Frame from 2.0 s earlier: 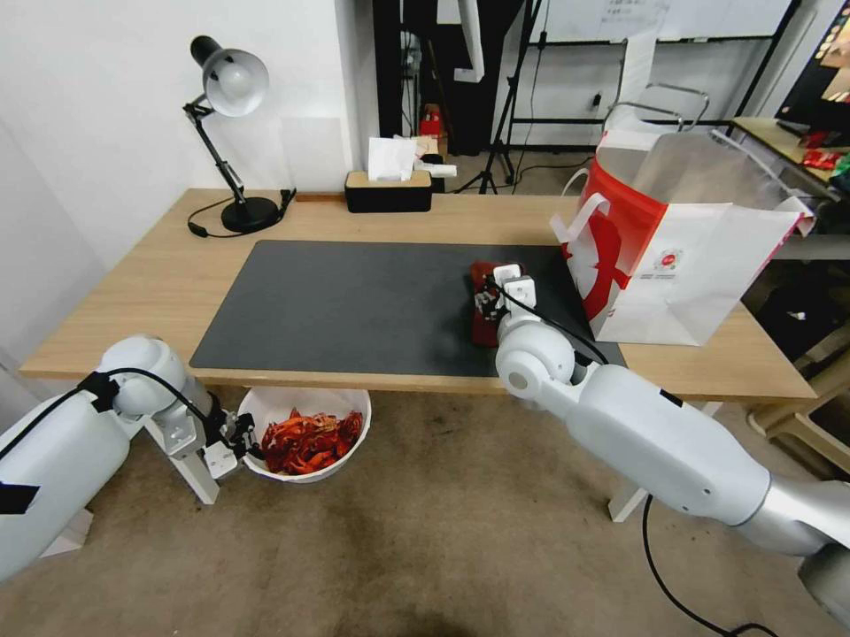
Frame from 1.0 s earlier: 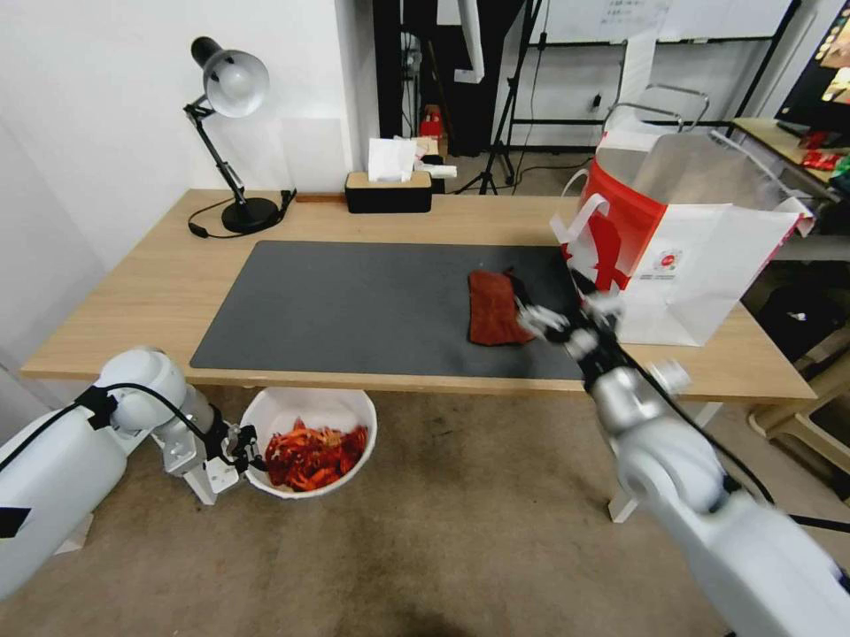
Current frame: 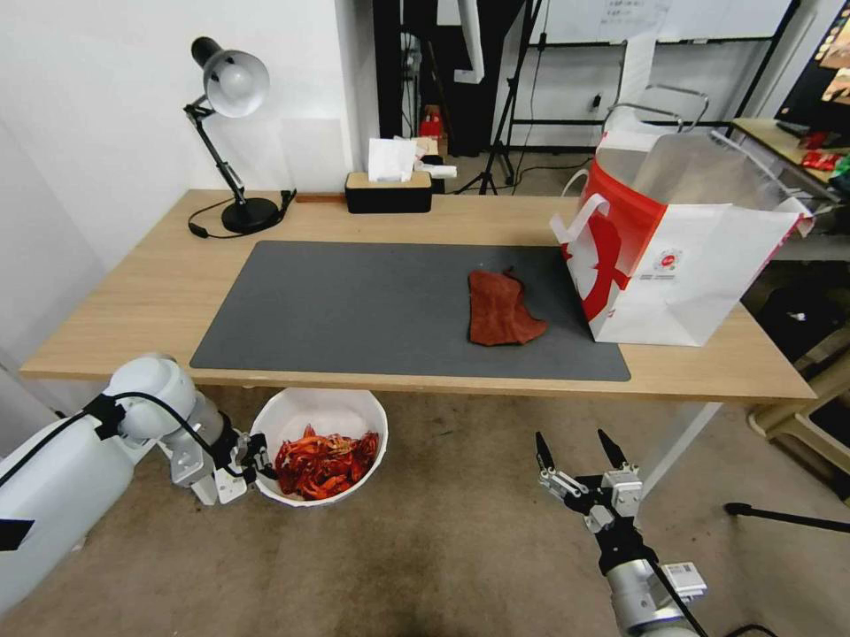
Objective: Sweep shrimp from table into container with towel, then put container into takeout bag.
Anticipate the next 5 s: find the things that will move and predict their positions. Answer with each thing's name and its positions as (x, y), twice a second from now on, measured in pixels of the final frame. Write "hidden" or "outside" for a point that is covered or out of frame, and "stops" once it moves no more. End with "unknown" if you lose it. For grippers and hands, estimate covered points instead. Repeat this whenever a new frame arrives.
white bowl of shrimp: (319, 443) (321, 479) (325, 408) (335, 342) (370, 296) (418, 240) (504, 164) (583, 101) (630, 82) (655, 103) (679, 123)
robot's left gripper: (267, 473) (264, 505) (254, 475) (277, 396) (309, 351) (380, 291) (468, 226) (537, 157) (604, 156) (612, 185) (615, 185)
robot's right gripper: (574, 443) (572, 440) (562, 441) (558, 444) (557, 449) (563, 453) (567, 457) (564, 460) (564, 462) stops

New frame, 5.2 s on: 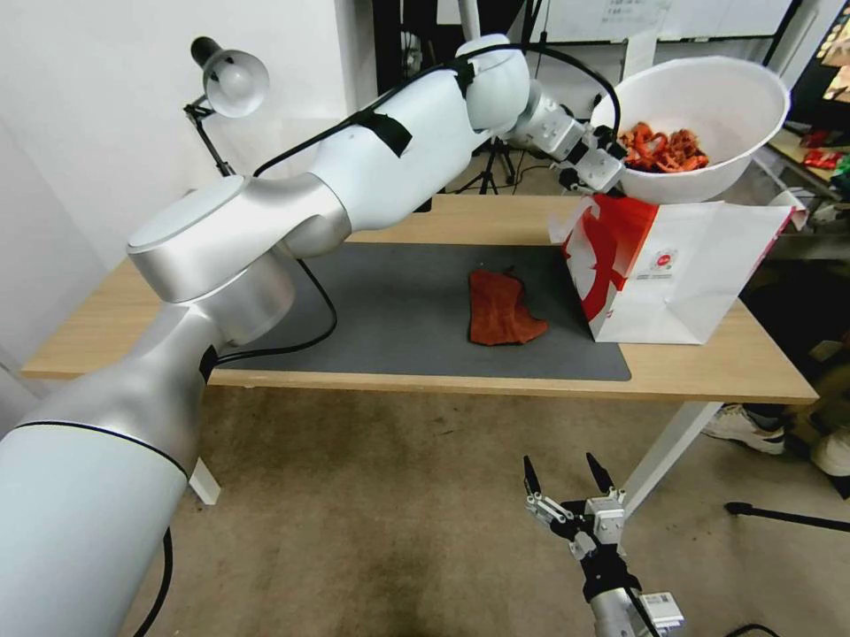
white bowl of shrimp: (689, 131) (665, 217) (661, 235) stops
robot's left gripper: (620, 183) (631, 181) (633, 145) (610, 133) (546, 153) (459, 187) (360, 250) (248, 383) (247, 414) (267, 420) (267, 419)
robot's right gripper: (562, 467) (560, 466) (558, 466) (557, 467) (551, 462) (553, 454) (558, 448) (571, 429) (585, 420) stops

